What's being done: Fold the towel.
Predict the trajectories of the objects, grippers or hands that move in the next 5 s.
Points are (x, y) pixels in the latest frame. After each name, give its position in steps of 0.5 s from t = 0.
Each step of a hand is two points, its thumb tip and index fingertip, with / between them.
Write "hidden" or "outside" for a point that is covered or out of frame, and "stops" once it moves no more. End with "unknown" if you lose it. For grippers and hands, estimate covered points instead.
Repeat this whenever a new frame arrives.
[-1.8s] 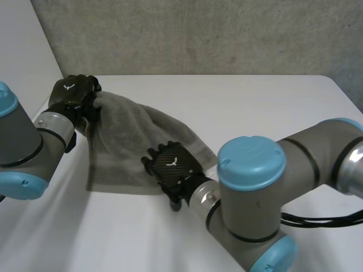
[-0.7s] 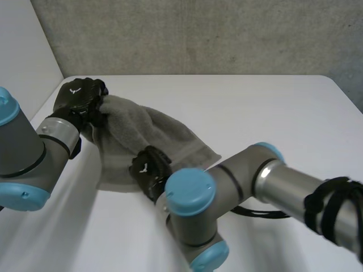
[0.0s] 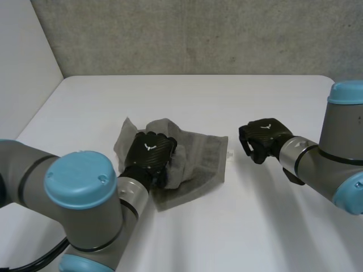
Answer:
gray towel: (172, 161) (172, 161) (173, 159) (194, 155) (206, 153) (205, 153) (199, 134) (183, 104) (166, 134) (168, 142) (169, 149)
left robot hand: (161, 184)/(173, 152) (139, 169)/(144, 133) (136, 175)/(143, 133) (140, 176)/(149, 126) (148, 165)/(159, 113) (156, 155)/(170, 116) (147, 130)/(156, 102) (127, 83)/(129, 49) (128, 169)/(138, 137) (110, 178)/(121, 148) (93, 186)/(104, 159)
right robot hand: (258, 160)/(248, 152) (212, 184)/(198, 146) (216, 173)/(206, 152) (262, 159)/(251, 132) (285, 159)/(270, 124) (264, 180)/(246, 140) (244, 151)/(231, 118) (242, 90)/(229, 59) (235, 144)/(215, 120) (244, 154)/(227, 132) (254, 164)/(239, 144)

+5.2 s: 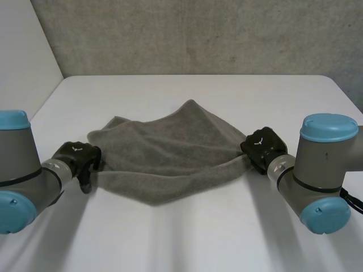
gray towel: (170, 152) (174, 127) (177, 101) (175, 72) (180, 115) (182, 131) (183, 131) (183, 133) (184, 117) (185, 98) (185, 78)
left robot hand: (86, 190)/(97, 163) (81, 127)/(87, 101) (77, 64)/(78, 39) (66, 40)/(71, 30) (79, 127)/(89, 104) (78, 159)/(89, 130) (76, 158)/(88, 129) (75, 154)/(85, 125) (69, 113)/(76, 86) (63, 63)/(65, 39) (62, 37)/(62, 11)
right robot hand: (258, 168)/(243, 149) (257, 119)/(244, 97) (257, 70)/(245, 45) (273, 44)/(264, 33) (268, 133)/(254, 115) (278, 170)/(265, 148) (283, 169)/(273, 147) (278, 176)/(268, 159) (282, 129)/(273, 112) (290, 68)/(281, 50) (293, 34)/(283, 13)

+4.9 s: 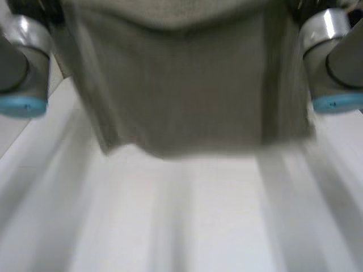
gray towel: (186, 82) (182, 73) (184, 115) (189, 144) (190, 138) (190, 136) (190, 138) (190, 139) (256, 145) (218, 145) (214, 147)
left robot hand: (58, 24)/(57, 1) (70, 84)/(76, 52) (57, 133)/(68, 97) (77, 147)/(89, 118) (97, 126)/(105, 101) (98, 129)/(105, 93) (95, 141)/(101, 90) (99, 155)/(104, 101) (98, 152)/(102, 97) (108, 144)/(113, 87) (121, 148)/(128, 91)
right robot hand: (296, 20)/(286, 1) (288, 84)/(274, 57) (301, 130)/(283, 101) (284, 149)/(270, 133) (267, 124)/(257, 106) (270, 135)/(257, 107) (278, 157)/(260, 117) (287, 159)/(276, 136) (362, 135)/(359, 112) (190, 146)/(174, 124) (250, 153)/(229, 119)

